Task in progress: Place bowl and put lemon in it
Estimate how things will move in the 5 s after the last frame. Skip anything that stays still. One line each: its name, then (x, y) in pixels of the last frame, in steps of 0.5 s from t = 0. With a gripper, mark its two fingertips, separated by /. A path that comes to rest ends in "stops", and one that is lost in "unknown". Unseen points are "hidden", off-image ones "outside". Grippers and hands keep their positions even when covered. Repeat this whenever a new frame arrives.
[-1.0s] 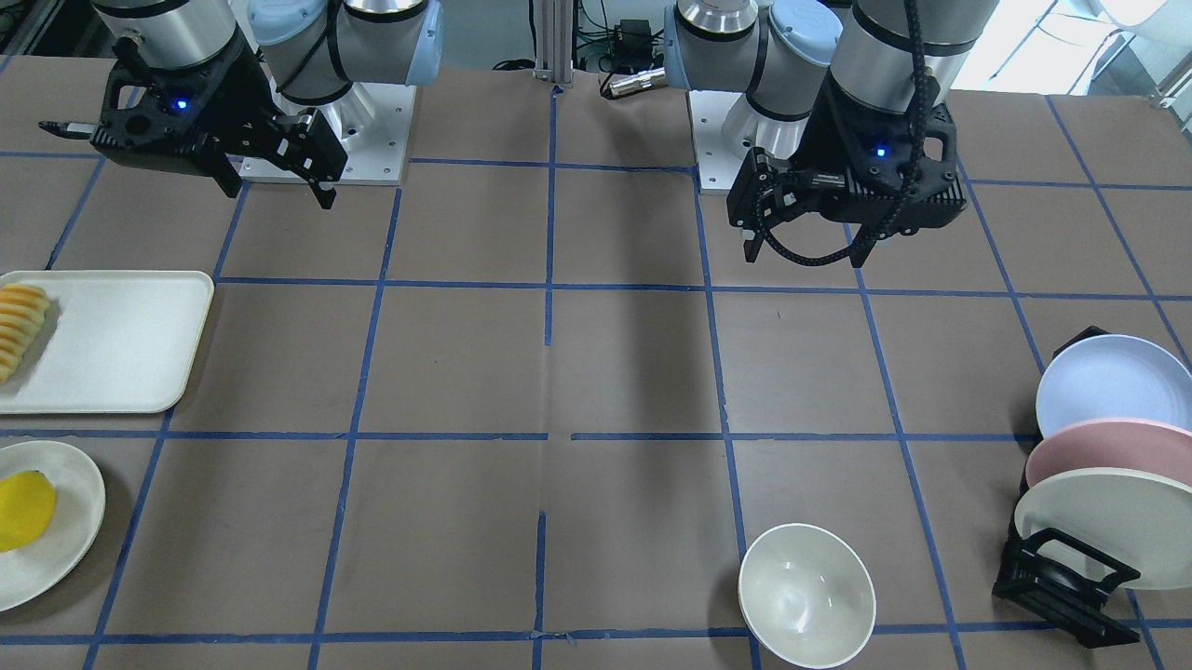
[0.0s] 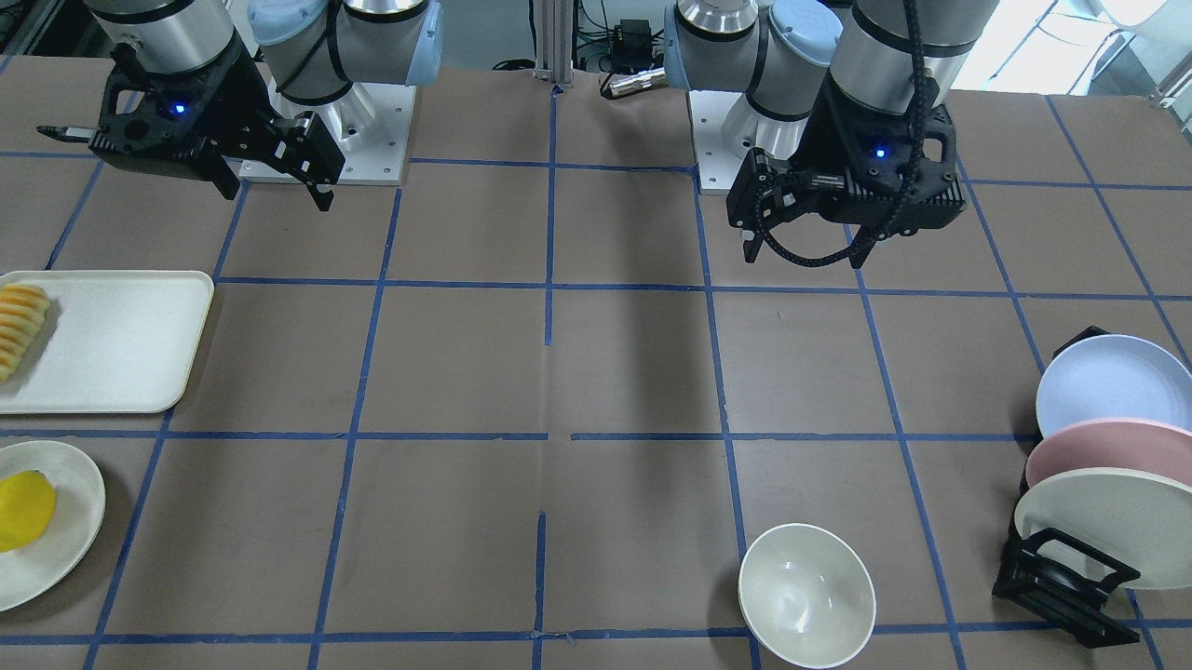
yellow lemon: (19, 510) (19, 510) (19, 510) (19, 510) (19, 510) (19, 510) (19, 510) (18, 497) (17, 484) (29, 453) (54, 402)
robot's left gripper: (846, 263)/(750, 258) (846, 263)/(750, 257) (846, 263)/(750, 257) (846, 263)/(750, 258) (842, 298)/(749, 293) (844, 399)/(758, 394) (883, 497)/(805, 501) (907, 562)/(834, 568) (889, 577)/(825, 581) (855, 582)/(842, 583) (848, 579)/(848, 579)
robot's right gripper: (324, 206)/(239, 195) (266, 226)/(185, 210) (172, 270)/(90, 256) (100, 343)/(18, 332) (53, 408)/outside (42, 455)/outside (41, 491)/outside (41, 506)/outside (40, 505)/outside (30, 449)/outside (53, 398)/outside

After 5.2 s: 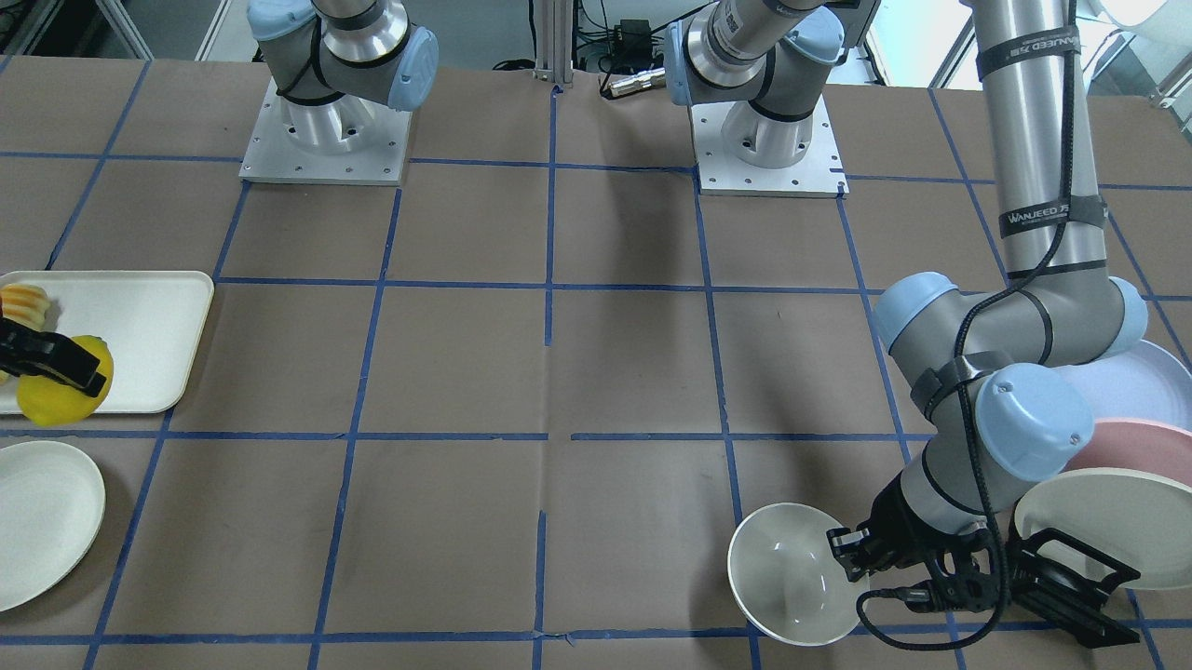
white bowl: (797, 573) (734, 517) (609, 457) (570, 438) (554, 430) (538, 422) stops
yellow lemon: (65, 380) (165, 378) (199, 379) (257, 386) (322, 394) (388, 402) (442, 406) (480, 411) (511, 415) (536, 420) (536, 427)
robot's left gripper: (850, 575)/(850, 575) (802, 524)/(802, 524) (660, 451)/(660, 451) (589, 420)/(589, 420) (597, 416)/(585, 417) (654, 380)/(583, 389) (752, 281)/(666, 277) (807, 220)/(717, 214) stops
robot's right gripper: (92, 386)/(34, 372) (198, 375)/(135, 363) (239, 373)/(176, 361) (251, 375)/(188, 363) (318, 384)/(257, 369) (413, 400)/(356, 384) (486, 405)/(431, 390) (531, 410)/(478, 400) (561, 411)/(510, 401) (561, 411)/(507, 401) (556, 413)/(483, 401)

